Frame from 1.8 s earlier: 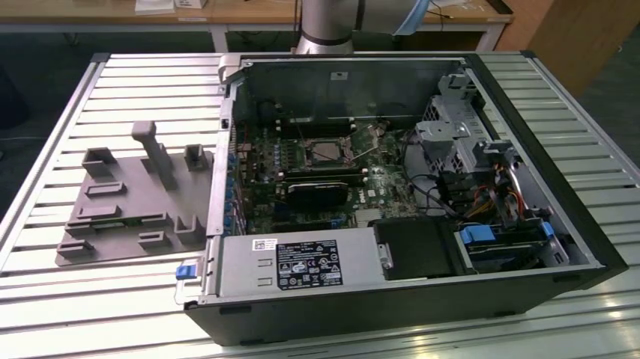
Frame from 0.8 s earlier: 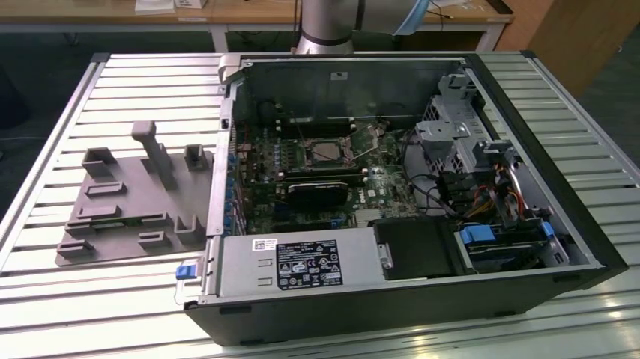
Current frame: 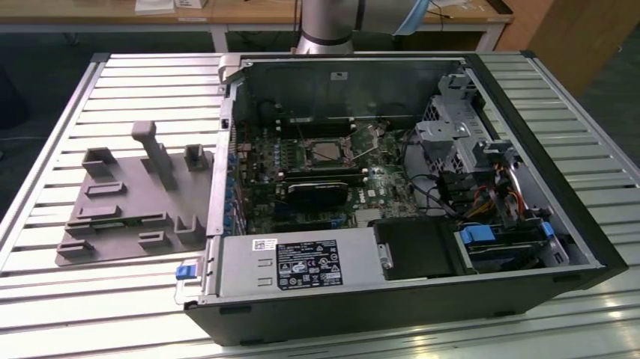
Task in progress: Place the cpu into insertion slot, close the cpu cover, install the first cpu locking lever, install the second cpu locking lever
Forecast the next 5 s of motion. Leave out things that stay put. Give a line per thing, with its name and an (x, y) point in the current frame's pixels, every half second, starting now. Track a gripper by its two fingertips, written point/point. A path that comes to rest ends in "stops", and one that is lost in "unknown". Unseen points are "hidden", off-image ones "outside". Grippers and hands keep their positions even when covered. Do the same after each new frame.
gripper: outside outside outside outside outside outside outside outside outside (446, 4)/(446, 4) (443, 11)/(443, 11)

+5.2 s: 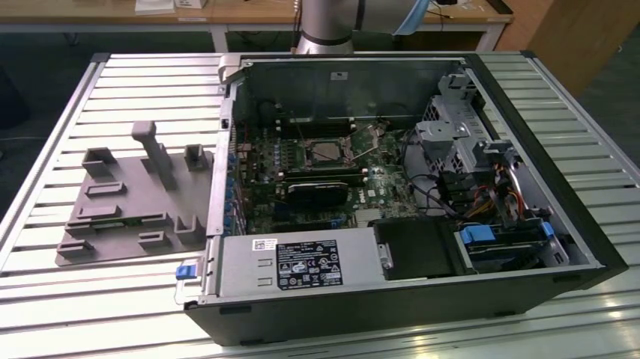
gripper: (442, 14)/(442, 14) (440, 21)/(440, 21) (437, 28)/(437, 28) (435, 35)/(435, 34) (433, 41)/(433, 41) (431, 47)/(431, 47) (429, 53)/(429, 53) (427, 59)/(427, 59) (425, 65)/(425, 65) (423, 70)/(423, 70) (421, 75)/(421, 75)

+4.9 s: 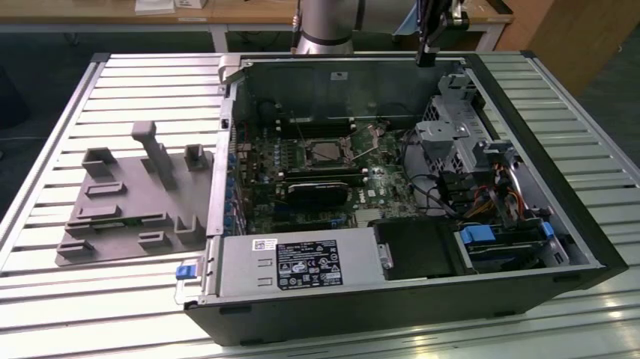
gripper: (421, 74)/(421, 74) (419, 80)/(419, 79) (417, 85)/(417, 85) (415, 89)/(415, 89) (412, 94)/(412, 94) (410, 99)/(410, 99) (408, 103)/(408, 103) (406, 108)/(406, 108) (404, 112)/(404, 112) (402, 116)/(402, 116) (400, 120)/(400, 120)

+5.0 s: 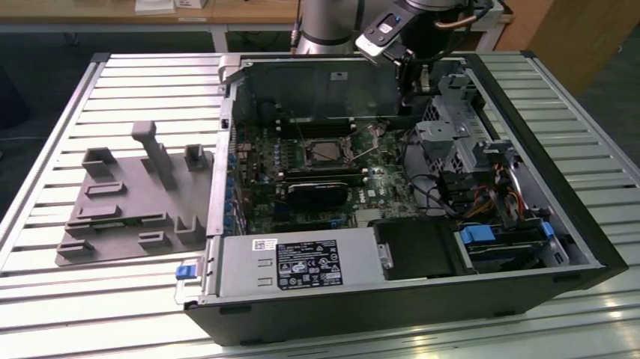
gripper: (400, 120)/(400, 120) (399, 124)/(399, 124) (397, 128)/(397, 128) (396, 132)/(396, 132) (395, 136)/(395, 136) (393, 139)/(393, 139) (392, 141)/(392, 140) (391, 141)/(391, 141) (389, 142)/(389, 142) stops

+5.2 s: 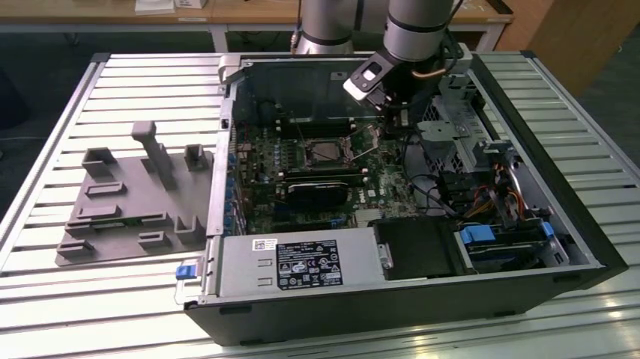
metal cpu locking lever: (364, 151) (364, 151) (364, 150) (364, 150) (362, 149) (360, 148) (358, 147) (354, 145) (350, 145) (346, 146) (344, 147)
gripper: (385, 142)/(385, 142) (384, 142)/(384, 141) (383, 143)/(383, 143) (380, 143)/(380, 143) (371, 144)/(371, 144) (371, 144)/(371, 144) (367, 144)/(367, 144) (360, 144)/(360, 144) (352, 145)/(352, 145) (347, 145)/(347, 145) (344, 145)/(344, 145)

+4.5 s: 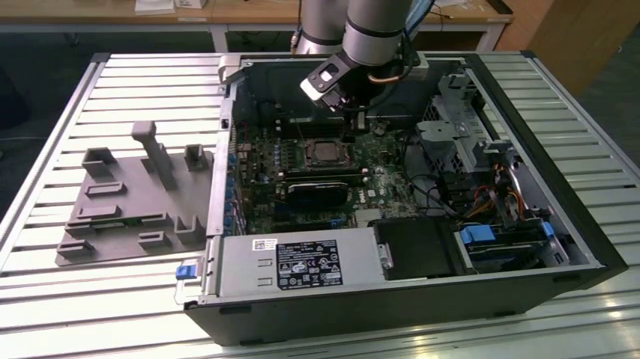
gripper: (347, 145)/(347, 145) (344, 145)/(344, 145) (338, 146)/(338, 146) (335, 147)/(335, 147) (334, 148)/(334, 148) (330, 149)/(330, 149) stops

